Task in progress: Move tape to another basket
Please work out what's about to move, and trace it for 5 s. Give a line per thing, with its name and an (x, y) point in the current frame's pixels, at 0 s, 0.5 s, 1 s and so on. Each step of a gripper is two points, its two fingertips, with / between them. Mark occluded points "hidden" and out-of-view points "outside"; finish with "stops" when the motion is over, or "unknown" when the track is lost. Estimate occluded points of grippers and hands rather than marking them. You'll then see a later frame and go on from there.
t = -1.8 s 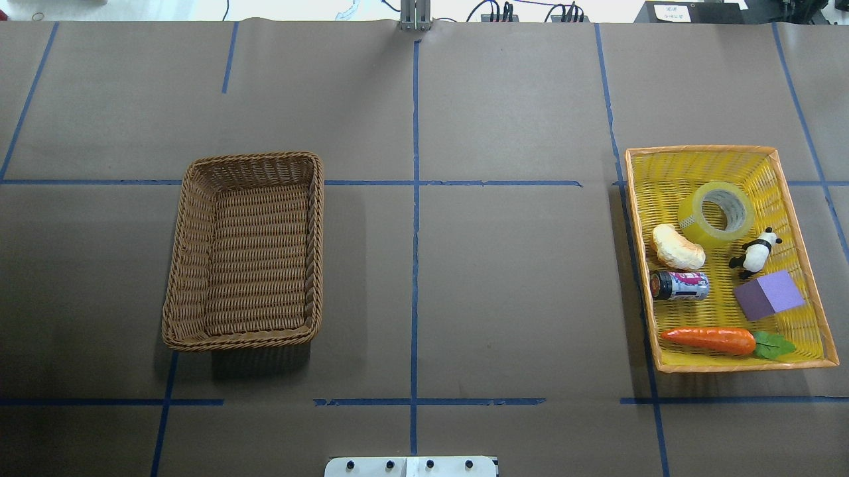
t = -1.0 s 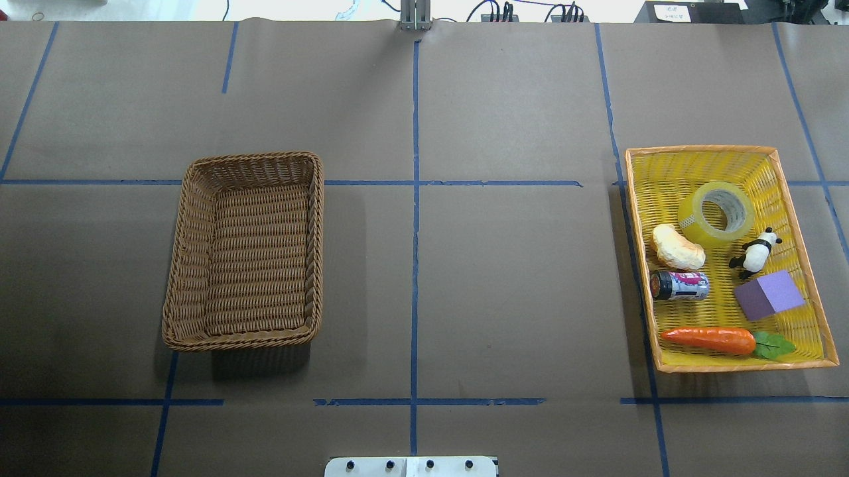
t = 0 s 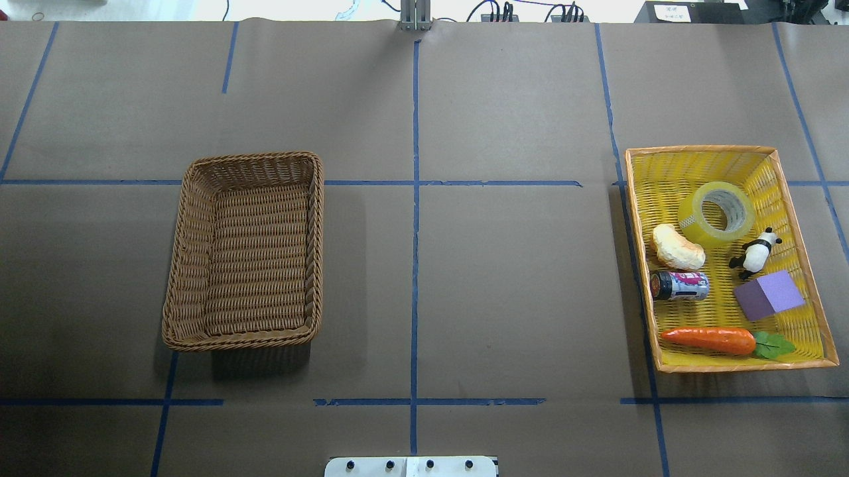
yellowish tape roll: (716, 215) (716, 215) (716, 215) (716, 215) (716, 215) (716, 215) (715, 211) (711, 199) (705, 165) (645, 125) (581, 115)
robot's right gripper: outside (810, 145)/outside (751, 166)/(799, 161) (727, 188)/(772, 181) (712, 207)/(756, 199) (712, 212)/(756, 204) (719, 212)/(742, 208) (728, 197)/(738, 196) (723, 167)/(733, 166) (663, 128)/(673, 130) (593, 110)/(602, 114)

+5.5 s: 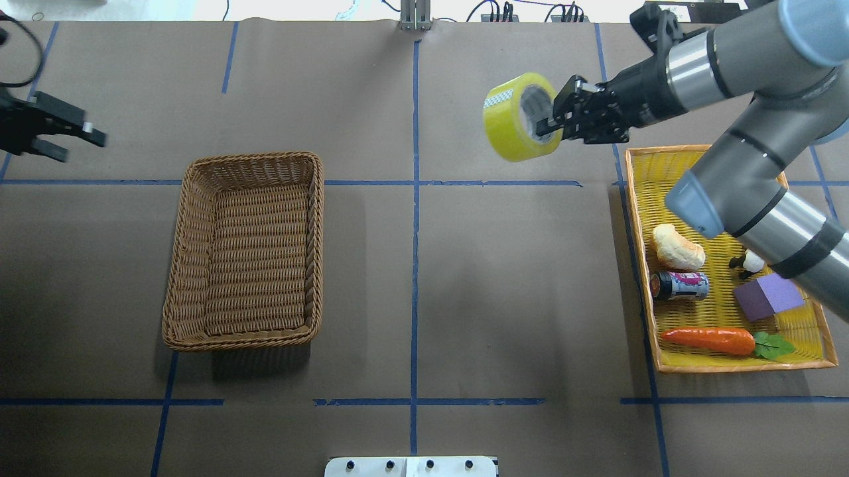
yellowish tape roll: (523, 118) (477, 150) (439, 183) (416, 224) (399, 258) (397, 259) (395, 261) (394, 262) (394, 268) (378, 244) (332, 225)
robot's left gripper: (69, 157)/(105, 143) (198, 177)/(229, 150) (291, 198)/(306, 149) (329, 183)/(334, 117) (349, 205)/(355, 139) (367, 238)/(375, 172) (394, 263)/(403, 197) (401, 263)/(409, 199) (410, 244)/(413, 223) (393, 215)/(395, 198) (321, 176)/(325, 161)
robot's right gripper: (535, 133)/(543, 139) (471, 174)/(477, 182) (450, 195)/(454, 203) (421, 246)/(425, 253) (408, 272)/(413, 279) (409, 271)/(413, 277) (407, 271)/(412, 278) (404, 276)/(409, 282) (402, 270)/(416, 289) (407, 262)/(427, 291) (432, 220)/(453, 252)

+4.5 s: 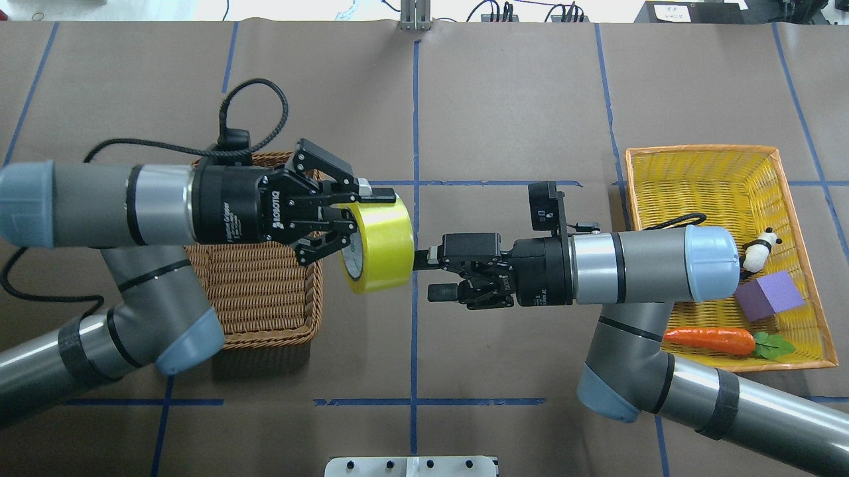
yellowish tape roll: (378, 244) (331, 225) (285, 205) (246, 195) (240, 234) (245, 251) stops
robot's left gripper: (393, 214)/(394, 198) (321, 176)/(324, 161) (290, 175)/(297, 163) (275, 183)/(283, 176) (267, 232)/(277, 229) (264, 254)/(274, 252) (233, 240)/(272, 232) (144, 173)/(189, 169) (8, 151)/(55, 156) outside outside
robot's right gripper: (407, 262)/(427, 291) (432, 220)/(454, 252) (479, 167)/(511, 191) (548, 132)/(589, 138) (628, 112)/(673, 105) (687, 96)/(734, 86) (727, 95)/(774, 81) (796, 117)/(842, 101) outside outside outside

